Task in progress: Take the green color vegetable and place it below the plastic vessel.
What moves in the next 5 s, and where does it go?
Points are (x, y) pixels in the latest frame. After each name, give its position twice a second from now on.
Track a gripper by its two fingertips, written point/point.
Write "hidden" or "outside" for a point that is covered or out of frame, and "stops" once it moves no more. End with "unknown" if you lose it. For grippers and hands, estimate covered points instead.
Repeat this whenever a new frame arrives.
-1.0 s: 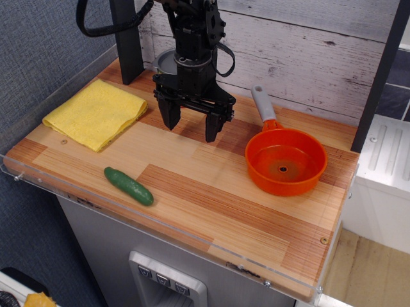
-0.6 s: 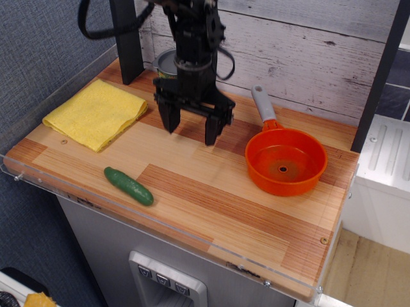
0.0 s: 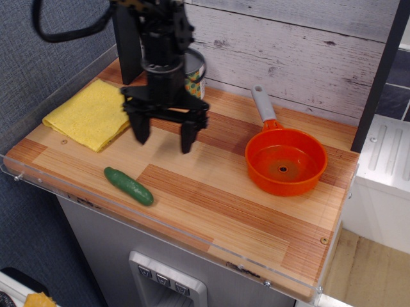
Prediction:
green toy cucumber: (129, 186) (129, 186) (130, 187) (131, 187) (132, 188) (133, 188) (134, 188) (150, 177) (174, 172) (223, 200) (277, 229)
black robot gripper: (143, 143)/(186, 153) (102, 169)/(153, 164) (106, 179)/(155, 168) (111, 190)/(157, 172) (115, 194)/(154, 177) (119, 196)/(150, 183) (124, 198)/(147, 189) (138, 186)/(162, 178) (161, 178)/(186, 173) (211, 204)/(239, 202) (265, 231)/(293, 235)

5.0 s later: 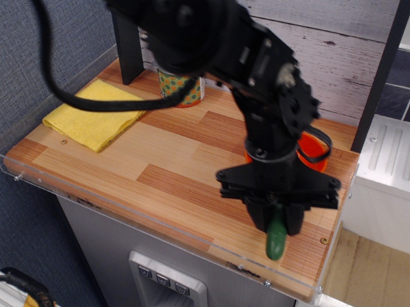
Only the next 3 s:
green toy cucumber: (277, 229) (286, 235) (281, 237) (274, 237) stops
black robot gripper: (265, 231)/(293, 235) (272, 238)/(300, 242) (264, 241)/(298, 246) (248, 241)/(297, 246) (242, 226)/(297, 233) (202, 196)/(258, 201) (171, 153)/(223, 155)

